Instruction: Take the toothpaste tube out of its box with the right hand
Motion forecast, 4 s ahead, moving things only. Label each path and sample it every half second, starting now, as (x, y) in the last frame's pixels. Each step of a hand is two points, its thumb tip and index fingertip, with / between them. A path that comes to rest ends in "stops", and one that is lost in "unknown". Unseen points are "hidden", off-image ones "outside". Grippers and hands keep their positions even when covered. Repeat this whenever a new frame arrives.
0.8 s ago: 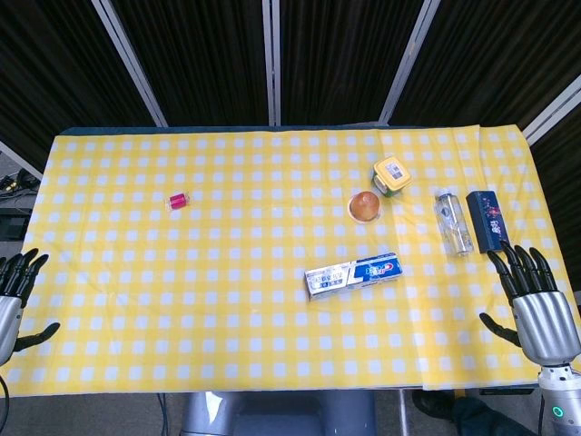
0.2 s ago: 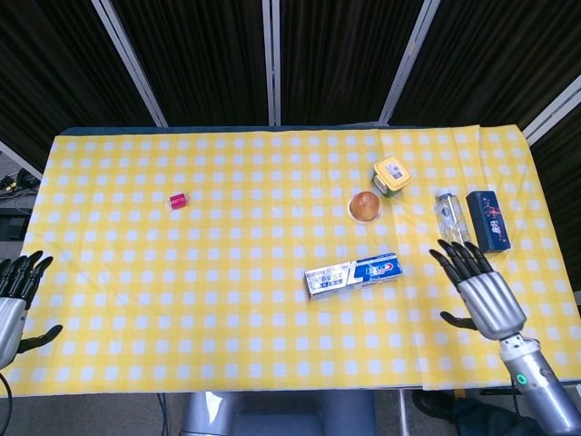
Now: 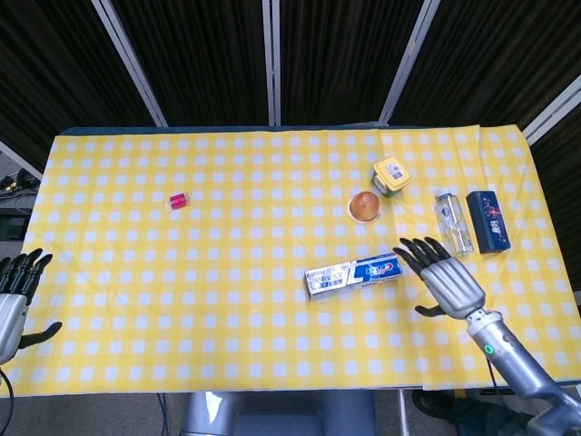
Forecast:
blue and white toothpaste box: (353, 276) (353, 276) (352, 274) (350, 262) (350, 233) (353, 209) (365, 202) (370, 216) (356, 242)
blue and white toothpaste tube: hidden hidden hidden hidden hidden hidden (306, 283) (295, 331) (275, 352)
right robot hand: (416, 308)/(394, 249) (386, 300)/(360, 250) (372, 290)/(352, 252) (372, 272)/(355, 242) (377, 242)/(344, 225) (381, 218)/(334, 214) (391, 212)/(351, 203) (393, 225)/(371, 198) (379, 252)/(363, 213)

